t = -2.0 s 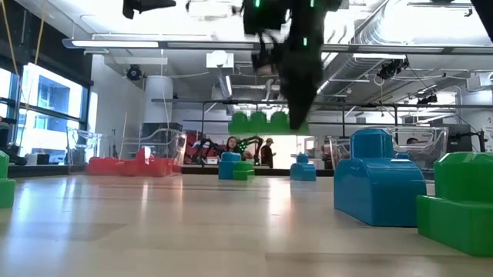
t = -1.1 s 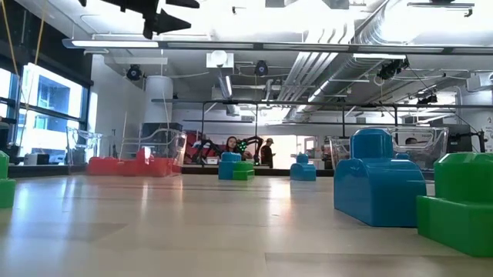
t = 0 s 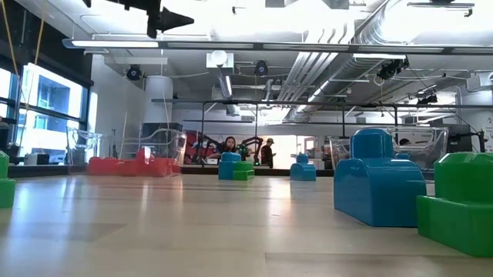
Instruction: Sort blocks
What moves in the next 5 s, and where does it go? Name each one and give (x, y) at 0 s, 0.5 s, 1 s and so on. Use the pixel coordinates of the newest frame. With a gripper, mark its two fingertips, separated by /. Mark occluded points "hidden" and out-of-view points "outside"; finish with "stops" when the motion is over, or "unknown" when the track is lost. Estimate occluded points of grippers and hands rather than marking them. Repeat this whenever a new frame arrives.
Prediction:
green block: (5, 182) (5, 182) (5, 182) (5, 182) (5, 182) (23, 182) (27, 182) stops
robot's left gripper: (195, 21)/outside outside (70, 62)/(76, 22) outside outside outside outside outside outside (167, 80)/(171, 74) (273, 60)/(273, 48)
robot's right gripper: outside (267, 45)/(271, 62) (271, 61)/(274, 73) (277, 68)/(279, 78) (281, 72)/(282, 82) (281, 72)/(282, 82) (281, 72)/(282, 82) (281, 72)/(282, 82) (281, 69)/(283, 80) (297, 6)/(298, 22) outside

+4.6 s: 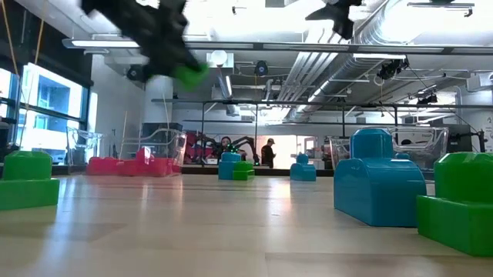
long green block: (242, 171) (242, 171) (242, 171) (242, 171) (242, 171) (242, 171) (242, 171) (242, 171) (244, 171) (252, 171) (259, 172)
blue block: (230, 166) (230, 166) (230, 166) (230, 166) (230, 166) (230, 166) (230, 166) (230, 166) (230, 166) (266, 117) (302, 67)
robot's left gripper: (194, 81)/(197, 74) (289, 45)/(289, 31) outside outside outside outside (299, 94)/(306, 86) (228, 143)/(240, 145) (226, 163)/(241, 165) (238, 162)/(242, 162) (299, 66)/(302, 62)
robot's right gripper: (302, 1)/(303, 18) outside outside outside outside outside outside outside outside outside outside

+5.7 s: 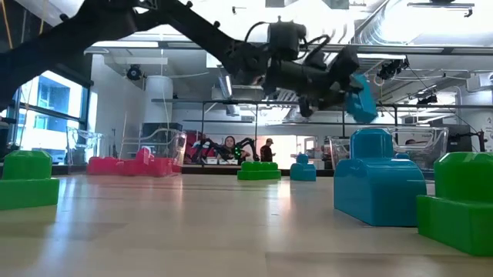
robot's left gripper: (353, 94)/(363, 85) (344, 75)/(358, 51) (216, 78)/(229, 63) (93, 58)/(106, 37) outside outside outside outside outside (210, 33)/(213, 21) outside

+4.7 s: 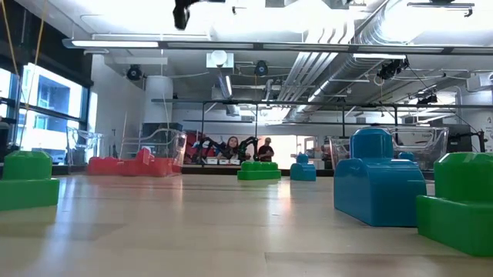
robot's left gripper: outside outside outside outside outside outside outside outside outside (219, 6)/outside (246, 39)/(246, 11)
robot's right gripper: outside outside outside outside outside outside outside outside outside (314, 37)/(314, 37) (390, 117)/(390, 117)

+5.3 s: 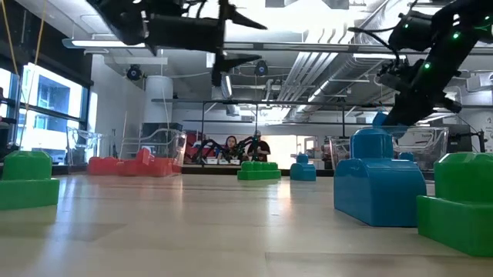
blue rounded block: (303, 168) (303, 168) (303, 168) (303, 168) (306, 168) (315, 112) (359, 108) (390, 151) (393, 168) (393, 168) hidden
blue block: (406, 168) (407, 168) (410, 168) (411, 168) (411, 168) (411, 168) (411, 168) (416, 168) stops
robot's left gripper: (261, 54)/(265, 28) (285, 57)/(295, 36) (256, 78)/(263, 56) (247, 57)/(249, 29) (244, 52)/(246, 25) (244, 46)/(245, 18) (243, 44)/(244, 17) (243, 44)/(245, 16) (238, 45)/(238, 13) (229, 37)/outside (147, 49)/(128, 2)
robot's right gripper: (395, 131)/(395, 131) (370, 123)/(383, 131) (305, 75)/(317, 88) (294, 151)/(309, 152) (300, 174)/(313, 174) (296, 127)/(298, 128) (370, 106)/(373, 106) (383, 123)/(391, 123) (320, 30)/(323, 47) outside/(321, 17) (336, 89)/(384, 109)

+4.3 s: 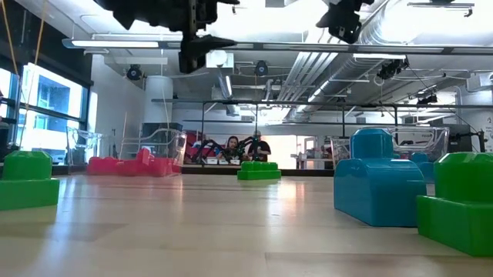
blue rounded block: (379, 182) (380, 182) (381, 182) (382, 177) (379, 151) (376, 126) (378, 129) (387, 173) stops
robot's left gripper: (236, 44)/(239, 9) (169, 49)/(158, 4) (157, 42)/outside (143, 15)/outside outside outside (229, 26)/outside (241, 87)/(249, 72) (248, 142)/(262, 139) (245, 168)/(262, 168) (240, 175)/(257, 175)
robot's right gripper: outside/(318, 24) (321, 28)/(345, 64) (363, 176)/(420, 180) (360, 194)/(379, 195) (380, 43)/(382, 44) (379, 83)/(381, 83) (371, 115)/(380, 115) (340, 62)/(356, 75) (344, 41)/(357, 56) (342, 41)/(356, 57) (341, 38)/(355, 54)

